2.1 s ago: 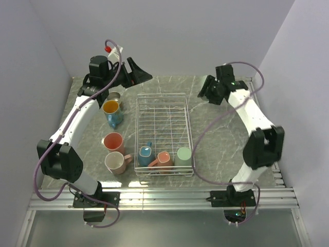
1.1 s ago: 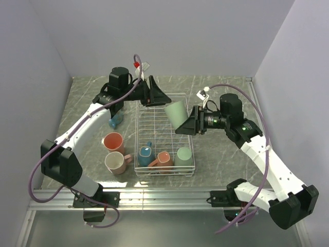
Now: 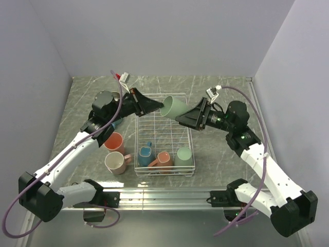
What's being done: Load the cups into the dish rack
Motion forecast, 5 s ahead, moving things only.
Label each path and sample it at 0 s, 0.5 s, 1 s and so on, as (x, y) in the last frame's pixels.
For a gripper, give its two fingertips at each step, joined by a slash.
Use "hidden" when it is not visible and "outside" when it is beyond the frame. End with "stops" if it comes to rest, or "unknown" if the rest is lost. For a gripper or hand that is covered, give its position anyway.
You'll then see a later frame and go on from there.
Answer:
light green cup: (174, 108) (174, 104) (175, 102) (174, 101) (175, 102) (180, 114) (181, 134) (180, 139) stops
robot's left gripper: (163, 104)/(163, 104) (160, 102)/(160, 102) (160, 102)/(160, 102) (160, 102)/(160, 102) (144, 109)/(156, 106) (119, 114)/(136, 108) (114, 113)/(132, 106) (113, 112)/(130, 105) (113, 113)/(130, 105) (107, 112)/(124, 104) (93, 111)/(107, 102)
robot's right gripper: (176, 117)/(179, 121) (181, 104)/(178, 110) (186, 100)/(180, 107) (183, 100)/(180, 105) (183, 96)/(184, 100) (178, 115)/(189, 116) (179, 133)/(191, 131) (177, 137)/(188, 134) (176, 137)/(188, 134) (176, 135)/(192, 130) (180, 122)/(198, 117)

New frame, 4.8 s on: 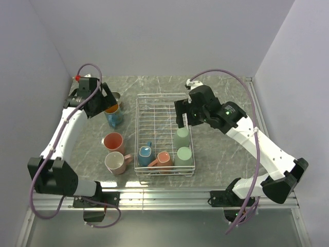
blue butterfly mug: (113, 113) (113, 113) (114, 113) (115, 112) (116, 94) (125, 78) (145, 71) (154, 71) (166, 81) (174, 95) (176, 102)
robot's left gripper: (99, 112)/(115, 103) (97, 111)/(106, 106) (104, 113)/(108, 111) (105, 113)/(106, 113) (98, 98)/(98, 98) (116, 78)/(117, 78) (145, 77)/(145, 77) (152, 77)/(152, 77) (147, 99)/(151, 88) (124, 111)/(132, 100) (120, 114)/(129, 104)
robot's right gripper: (177, 121)/(195, 117) (182, 124)/(200, 120) (185, 127)/(203, 123) (188, 129)/(207, 126) (189, 128)/(207, 125) (164, 116)/(177, 111) (153, 93)/(160, 91) (156, 88)/(157, 88) (169, 89)/(171, 90) (178, 102)/(181, 102) (178, 107)/(181, 107)

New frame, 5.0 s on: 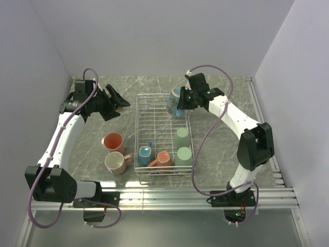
cream and brown cup: (115, 101) (115, 101) (115, 101) (115, 101) (115, 101) (115, 101) (115, 101) (118, 101) (124, 84) (138, 75) (155, 83)
robot's left gripper: (120, 114)/(129, 104) (121, 115)/(130, 106) (121, 113)/(130, 105) (118, 108)/(127, 100) (108, 106)/(118, 100) (109, 106)/(119, 101) (106, 103)/(114, 97) (113, 104)/(113, 104) (118, 87)/(118, 87) (132, 80)/(132, 79) (151, 85)/(151, 85)
robot's right gripper: (178, 108)/(181, 108) (177, 112)/(180, 111) (177, 113)/(185, 112) (182, 110)/(192, 109) (194, 104)/(205, 104) (201, 113)/(213, 112) (202, 116)/(213, 116) (202, 117)/(213, 116) (188, 104)/(200, 103) (163, 91)/(168, 94) (160, 91)/(166, 90)

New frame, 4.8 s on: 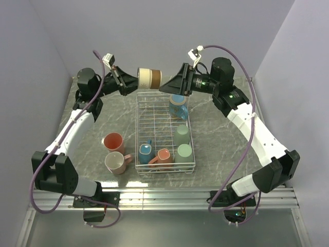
cream and brown cup: (150, 79) (160, 88) (162, 98) (166, 105) (170, 107) (174, 105) (178, 109) (180, 118) (180, 124) stops
robot's left gripper: (145, 82)/(145, 82) (156, 91)/(156, 91) (159, 100)/(159, 99) (160, 109)/(160, 102) (142, 118)/(148, 111) (118, 108)/(125, 103) (111, 115)/(118, 111) (114, 116)/(120, 111) (114, 116)/(120, 112) (113, 120)/(118, 116) (106, 124)/(112, 121)
robot's right gripper: (160, 89)/(165, 90) (162, 92)/(169, 90) (164, 96)/(168, 92) (169, 104)/(173, 100) (173, 98)/(182, 95) (169, 101)/(182, 101) (172, 106)/(185, 106) (175, 116)/(188, 116) (176, 122)/(189, 122) (173, 121)/(189, 121) (179, 113)/(196, 113)

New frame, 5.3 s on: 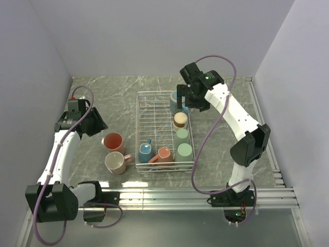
tall salmon mug: (114, 144) (114, 144) (117, 142) (121, 127) (133, 105) (138, 95) (135, 88) (134, 86) (136, 85) (153, 87) (159, 98)
robot's left gripper: (100, 130)/(107, 127) (103, 137)/(107, 135) (106, 141)/(109, 140) (112, 135)/(112, 135) (123, 108)/(123, 108) (127, 98)/(127, 98) (126, 91)/(126, 91) (126, 89)/(126, 89) (127, 92)/(127, 90) (117, 110)/(122, 104) (109, 126)/(116, 121)
robot's right gripper: (182, 110)/(200, 111) (182, 111)/(200, 111) (182, 113)/(200, 113) (181, 110)/(200, 110) (160, 87)/(171, 93) (150, 78)/(155, 88) (147, 70)/(148, 82) (141, 78)/(143, 89) (140, 78)/(142, 87) (151, 73)/(161, 78) (153, 101)/(166, 101)

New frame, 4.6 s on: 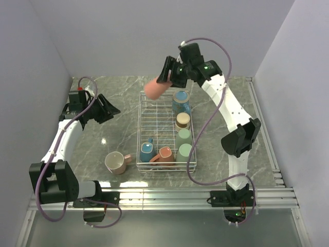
tall salmon mug: (158, 87) (159, 101) (160, 105) stops
robot's left gripper: (113, 116)/(119, 111) (108, 129)/(115, 124) (107, 138)/(114, 133) (108, 138)/(116, 134) (106, 140)/(113, 135) (99, 140)/(108, 134) (96, 137)/(104, 130) (104, 152)/(112, 143) (110, 154)/(118, 145) (111, 158)/(119, 150) (115, 160)/(118, 157)
robot's right gripper: (157, 82)/(169, 86) (154, 102)/(167, 101) (155, 104)/(167, 103) (153, 105)/(168, 103) (151, 106)/(167, 104) (154, 106)/(172, 104) (167, 121)/(185, 119) (174, 129)/(191, 127) (178, 131)/(195, 129) stops

